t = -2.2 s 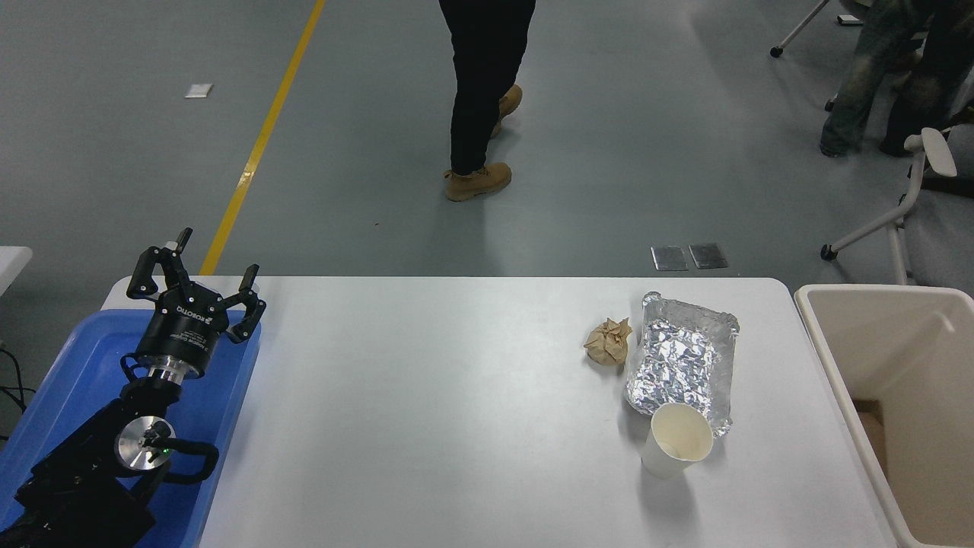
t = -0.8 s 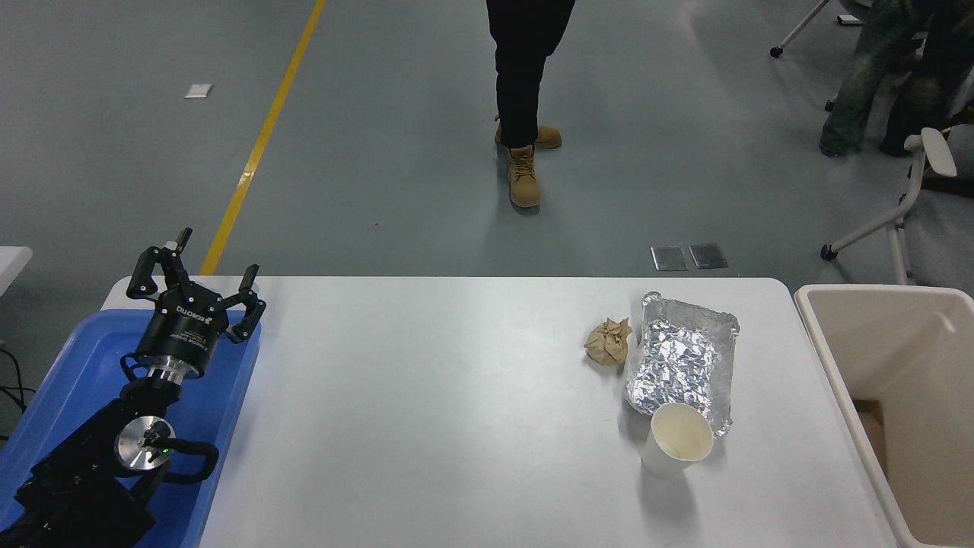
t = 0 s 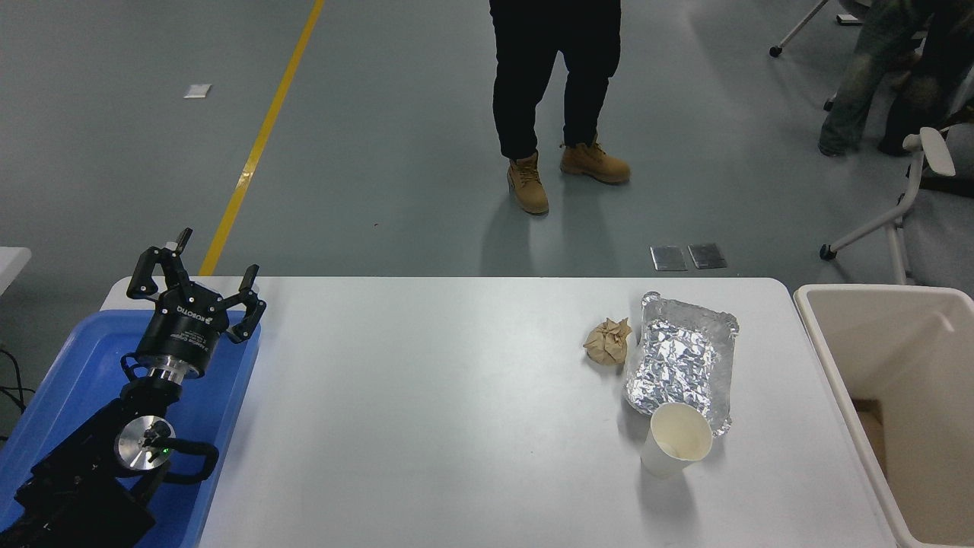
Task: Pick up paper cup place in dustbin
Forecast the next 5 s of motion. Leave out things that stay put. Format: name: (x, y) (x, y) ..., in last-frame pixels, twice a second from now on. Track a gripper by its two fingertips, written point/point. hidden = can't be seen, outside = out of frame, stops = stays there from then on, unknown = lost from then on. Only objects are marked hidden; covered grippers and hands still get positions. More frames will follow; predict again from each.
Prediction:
robot's right gripper: outside outside (916, 191)/(965, 237) (785, 228)/(840, 264) (777, 285)/(846, 317) (766, 256)/(845, 290) (749, 239)/(833, 268) (741, 321)/(817, 347) (714, 401)/(785, 425) (692, 444)/(758, 464) (719, 467)/(719, 467)

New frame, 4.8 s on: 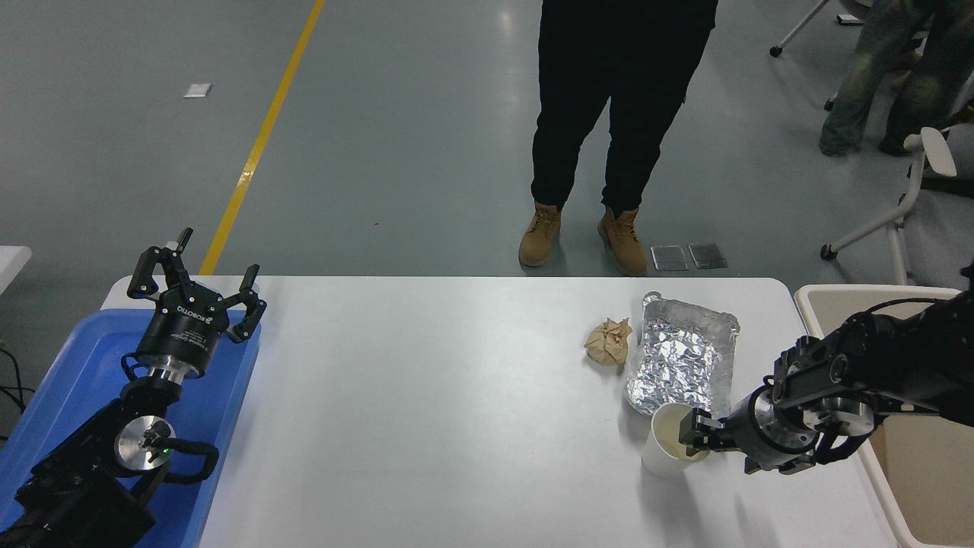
white paper cup: (676, 438) (703, 434) (733, 353) (730, 275) (744, 226) (790, 181) (914, 196) hidden (962, 394) (941, 448) hidden
aluminium foil tray: (682, 362) (682, 358) (685, 340) stops
robot's right gripper: (715, 459)/(725, 463) (728, 453)/(728, 453) (759, 379)/(759, 379) (757, 292)/(757, 292) (763, 251)/(763, 251) (825, 193)/(825, 193) outside outside outside outside outside

